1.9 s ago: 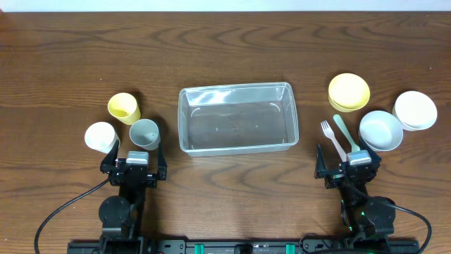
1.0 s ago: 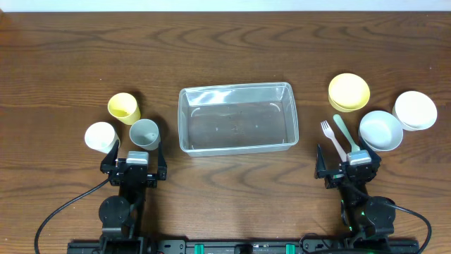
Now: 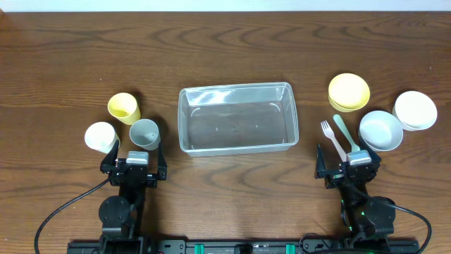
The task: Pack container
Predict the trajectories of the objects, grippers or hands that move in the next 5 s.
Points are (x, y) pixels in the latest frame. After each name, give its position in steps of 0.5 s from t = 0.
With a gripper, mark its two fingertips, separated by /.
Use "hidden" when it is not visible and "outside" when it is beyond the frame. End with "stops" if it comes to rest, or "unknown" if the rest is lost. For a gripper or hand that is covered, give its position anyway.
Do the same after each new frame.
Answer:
grey cup: (144, 134) (144, 134) (144, 134) (144, 134) (144, 134) (144, 134) (145, 138) (153, 135) (170, 125) (187, 114) (197, 108)
robot's left gripper: (119, 142)/(158, 145) (119, 142)/(158, 145) (118, 150)/(156, 147) (112, 139)/(152, 135) (128, 138)/(162, 133) (143, 135)/(174, 133) (155, 142)/(167, 141) (159, 142)/(160, 142) (170, 96)/(171, 96) (205, 107)/(206, 107) (209, 113)/(211, 113)
robot's right gripper: (318, 145)/(357, 137) (316, 145)/(355, 136) (316, 147)/(352, 143) (328, 126)/(367, 130) (320, 127)/(356, 132) (319, 129)/(354, 134) stops

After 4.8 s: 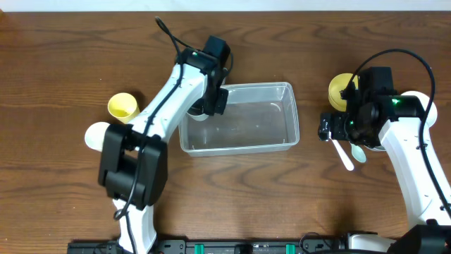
yellow cup: (124, 109) (124, 109) hidden hidden (124, 111) (125, 117) hidden (194, 133) stops
robot's left gripper: (209, 111)/(210, 111) (201, 110)/(213, 113) (186, 74)/(209, 80) (114, 87)/(139, 83) (134, 118)/(142, 117) (142, 105)/(143, 105) (193, 110)/(194, 111) (203, 134)/(204, 135) (202, 138)/(210, 141) (176, 98)/(201, 106) (87, 120)/(115, 109)

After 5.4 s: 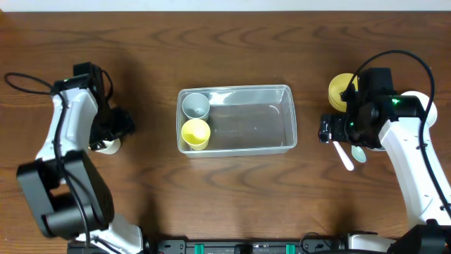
white cup: (102, 138) (106, 147) (113, 120) hidden hidden (222, 108) (220, 107) stops
robot's left gripper: (106, 146)/(129, 135) (119, 142)/(120, 142) (130, 109)/(131, 108) (227, 93)/(228, 93) (231, 111)/(232, 111) (227, 112)/(227, 113) (215, 104)/(234, 120) (126, 74)/(162, 74) (92, 90)/(126, 73) stops
robot's right gripper: (320, 134)/(355, 138) (320, 134)/(355, 139) (320, 134)/(355, 138) (320, 134)/(355, 138) (320, 134)/(355, 138) (320, 134)/(355, 138) (320, 134)/(355, 138) (326, 106)/(364, 110) (320, 83)/(354, 81) (319, 99)/(339, 98) (329, 98)/(330, 98)

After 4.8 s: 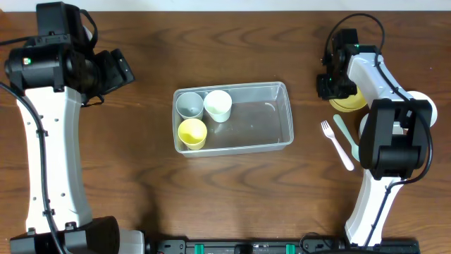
yellow bowl: (350, 92) (353, 79) (326, 81) (279, 92) (262, 104) (259, 112) (257, 116) stops
grey bowl: (381, 131) (381, 131) (381, 131) (381, 131) (381, 131) (381, 131) (381, 131) (381, 132) (383, 132) (384, 133) (382, 144)
robot's right gripper: (325, 99)/(333, 98) (332, 92)/(332, 92) (292, 66)/(292, 66) (237, 96)/(237, 96) (245, 115)/(246, 115) (244, 118)/(261, 109) (277, 74)/(310, 70) (371, 92)/(401, 110) (358, 128)/(374, 136) (361, 127)/(371, 133) (363, 134)/(364, 134)

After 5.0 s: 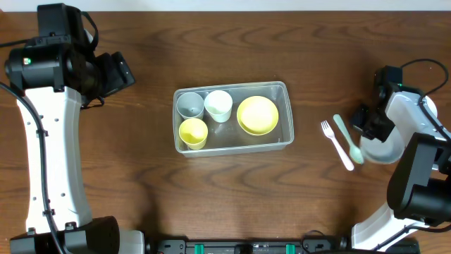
grey bowl: (382, 144) (383, 140) hidden hidden hidden (258, 113) stops
white bowl: (414, 111) (414, 111) hidden (414, 111) (414, 111) (414, 111) (414, 111) (414, 111) (414, 111) (412, 120) (402, 118)
robot's right gripper: (363, 134)/(364, 134) (366, 128)/(366, 128) (305, 82)/(305, 82) (254, 111)/(254, 111) (249, 116)/(258, 108) (250, 115)/(264, 104) (304, 89)/(304, 89) (409, 87)/(422, 95) (390, 102)/(415, 116) (390, 117)/(394, 120) (383, 104)/(383, 104)

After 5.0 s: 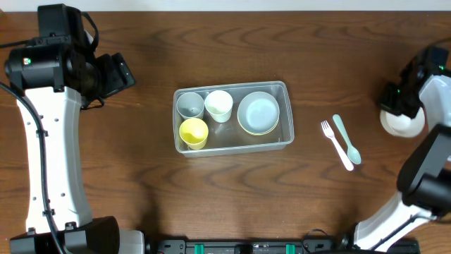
white bowl: (402, 118) (314, 60) hidden (259, 112) stops
pale pink plastic fork: (338, 145) (338, 145) hidden hidden (338, 145) (338, 145) (338, 145) (335, 147) (332, 149) (329, 151) (327, 152)
robot's right gripper: (383, 104)/(383, 104) (286, 76)/(286, 76) (247, 108)/(247, 108) (238, 118)/(257, 102) (260, 101)/(287, 89) (334, 97)/(371, 98) (314, 134)/(346, 131) (311, 148)/(339, 145) (318, 148)/(332, 146) (321, 147)/(328, 146) (323, 146)/(326, 146)

